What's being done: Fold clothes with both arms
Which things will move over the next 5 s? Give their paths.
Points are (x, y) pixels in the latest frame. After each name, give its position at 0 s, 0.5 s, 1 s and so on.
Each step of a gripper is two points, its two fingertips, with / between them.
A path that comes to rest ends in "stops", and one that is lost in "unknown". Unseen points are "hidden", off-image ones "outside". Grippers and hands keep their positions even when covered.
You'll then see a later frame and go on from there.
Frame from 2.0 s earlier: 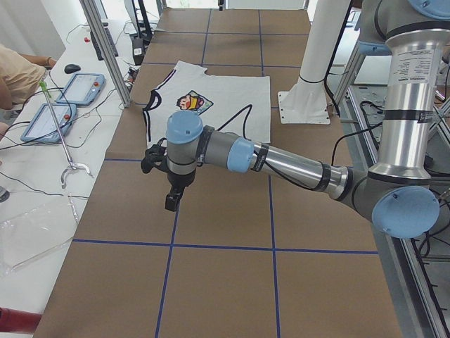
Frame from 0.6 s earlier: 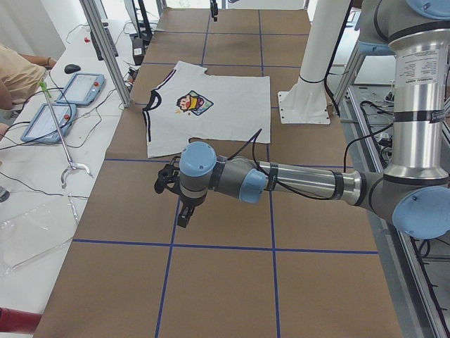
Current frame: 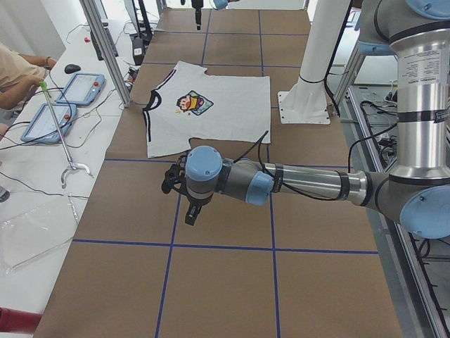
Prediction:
robot's left gripper: (193, 218)/(203, 195) (195, 210)/(206, 187) (197, 206)/(208, 183) (197, 204)/(208, 181) (197, 204)/(207, 181) (197, 205)/(207, 182) (197, 206)/(207, 183) (197, 207)/(207, 183) stops
robot's right gripper: (199, 31)/(200, 26) (184, 45)/(187, 40) (170, 56)/(176, 51) (168, 63)/(174, 60) (174, 62)/(180, 58) (177, 63)/(182, 59) (178, 63)/(181, 61) (178, 62)/(178, 62) (180, 66)/(181, 66) (175, 77)/(175, 77) (168, 80)/(168, 80)

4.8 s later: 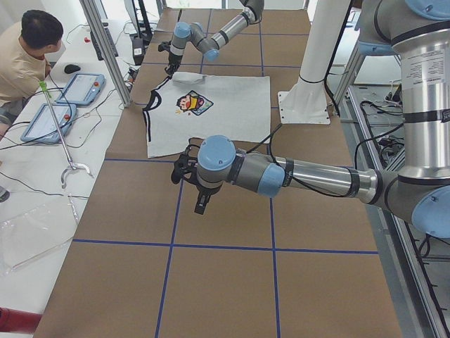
robot's left gripper: (201, 207)/(209, 184) (199, 206)/(208, 182) (193, 194)/(201, 171) (178, 174)/(183, 153) (169, 154)/(170, 137) (165, 157)/(165, 140) (159, 157)/(160, 143) (155, 157)/(155, 146) (154, 158)/(154, 150) (154, 152)/(154, 152) (163, 126)/(163, 125)
robot's right gripper: (170, 79)/(170, 79) (168, 81)/(169, 81) (179, 75)/(184, 72) (194, 62)/(200, 59) (199, 60)/(205, 57) stops

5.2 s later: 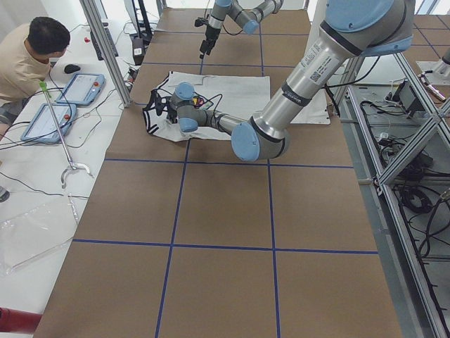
robot's left gripper: (169, 118)/(169, 118) (167, 119)/(167, 118) (163, 114)/(163, 114) (164, 115)/(163, 107) (178, 108)/(177, 95) (197, 107)/(195, 93) (201, 106)/(199, 92) (202, 109)/(200, 96) stops
robot's right gripper: (201, 59)/(208, 56) (202, 60)/(208, 57) (201, 62)/(207, 58) (201, 61)/(207, 57) (208, 59)/(215, 56) (233, 63)/(240, 60) (252, 67)/(259, 64) (257, 74)/(265, 71) (258, 78)/(266, 75) (259, 78)/(266, 74) (263, 80)/(270, 76)

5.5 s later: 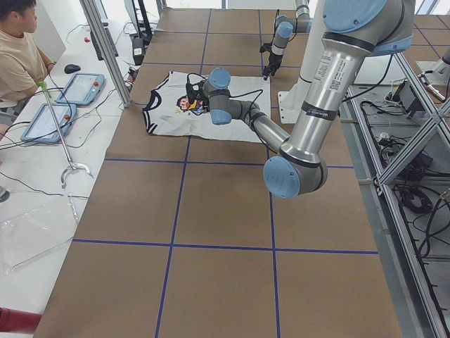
robot's left gripper: (203, 109)/(200, 96) (203, 109)/(200, 95) (202, 110)/(200, 96) (208, 109)/(205, 96) (243, 120)/(237, 107) (270, 135)/(262, 125) (274, 140)/(267, 132) (275, 146)/(268, 138) stops

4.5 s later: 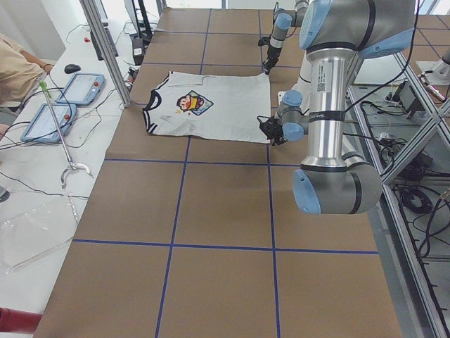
white printed T-shirt: (211, 107) (211, 107) (211, 107) (211, 106) (211, 105) (210, 104) (210, 103) (210, 102) (205, 102) (200, 102) (195, 102)
robot's left gripper: (273, 145)/(268, 139) (272, 144)/(269, 141) (271, 144)/(269, 141) (269, 141)/(269, 141) (270, 127)/(270, 126) (275, 112)/(274, 112) (270, 98)/(270, 98) (241, 105)/(241, 105) (194, 110)/(194, 110) (176, 114)/(176, 114) (170, 120)/(170, 120)
robot's right gripper: (267, 75)/(267, 75) (267, 75)/(267, 75) (267, 75)/(267, 75) (267, 75)/(267, 75) (269, 72)/(269, 72) (277, 64)/(277, 64) (265, 52)/(265, 52) (238, 53)/(238, 53) (212, 55)/(212, 55) (195, 58)/(195, 58) (189, 64)/(190, 64)

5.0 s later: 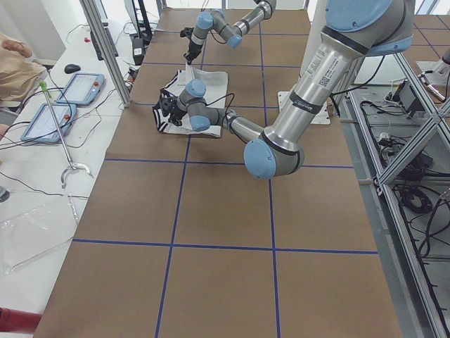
white printed T-shirt: (194, 102) (194, 102) (194, 102) (194, 102) (194, 102) (194, 102) (194, 102) (195, 101) (200, 99) (205, 96) (231, 92)
robot's left gripper: (170, 121)/(170, 121) (168, 126)/(168, 126) (168, 129)/(167, 127) (167, 134)/(166, 128) (168, 128)/(166, 122) (169, 127)/(168, 121) (169, 128)/(168, 121) (169, 127)/(168, 120) (169, 126)/(168, 120) (170, 123)/(169, 116) (178, 116)/(177, 109)
robot's right gripper: (189, 64)/(189, 64) (187, 68)/(187, 68) (185, 67)/(185, 67) (178, 66)/(182, 64) (198, 67)/(204, 65) (217, 73)/(223, 72) (219, 74)/(226, 73) (222, 76)/(228, 74) (225, 76)/(225, 76) (233, 71)/(233, 71) (272, 67)/(272, 67)

